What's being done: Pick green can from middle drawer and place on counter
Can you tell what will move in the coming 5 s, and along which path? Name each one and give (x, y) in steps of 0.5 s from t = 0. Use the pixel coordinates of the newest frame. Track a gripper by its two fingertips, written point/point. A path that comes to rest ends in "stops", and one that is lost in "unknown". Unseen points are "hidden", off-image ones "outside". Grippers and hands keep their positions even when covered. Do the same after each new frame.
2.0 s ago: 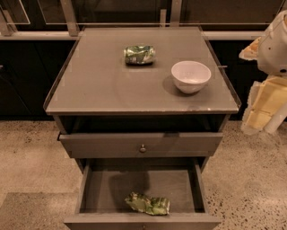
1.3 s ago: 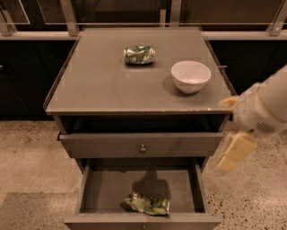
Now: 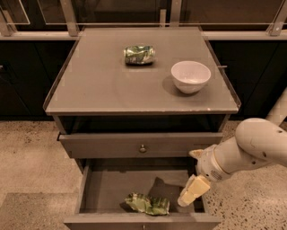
robot gripper: (181, 203)/(190, 153) (173, 208)/(185, 163) (166, 211)/(179, 170) (165, 210)/(180, 171) (157, 207)/(174, 171) (145, 202)/(163, 168) (142, 201)/(160, 168) (139, 205)/(156, 173) (133, 208)/(148, 178) (133, 206)/(145, 183) (133, 204)/(142, 187)

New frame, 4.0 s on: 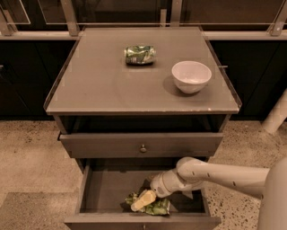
green chip bag: (148, 204) (148, 203) (148, 202) (148, 201) (148, 200) (158, 202) (173, 200) (184, 198) (186, 195) (210, 169) (227, 147)
robot gripper: (133, 208)/(148, 178) (133, 206)/(145, 183) (133, 204)/(142, 187) (132, 201)/(139, 190) (130, 197)/(137, 191) (138, 197)/(145, 192) (152, 193)/(157, 189) (161, 190)/(167, 186) (164, 188)/(170, 184) (185, 161)/(191, 155) (200, 138)/(206, 131)

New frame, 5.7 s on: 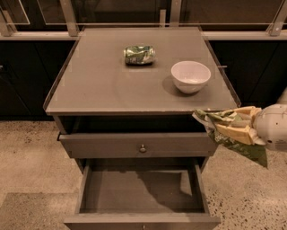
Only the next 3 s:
green chip bag: (233, 134) (216, 113) (193, 90) (177, 84) (161, 78) (150, 75) (149, 75)
robot gripper: (205, 123)/(213, 116) (192, 105)/(199, 99) (170, 80)/(177, 74) (154, 76)/(161, 69) (139, 71)/(145, 64) (128, 69)/(135, 60) (126, 70)/(134, 61)

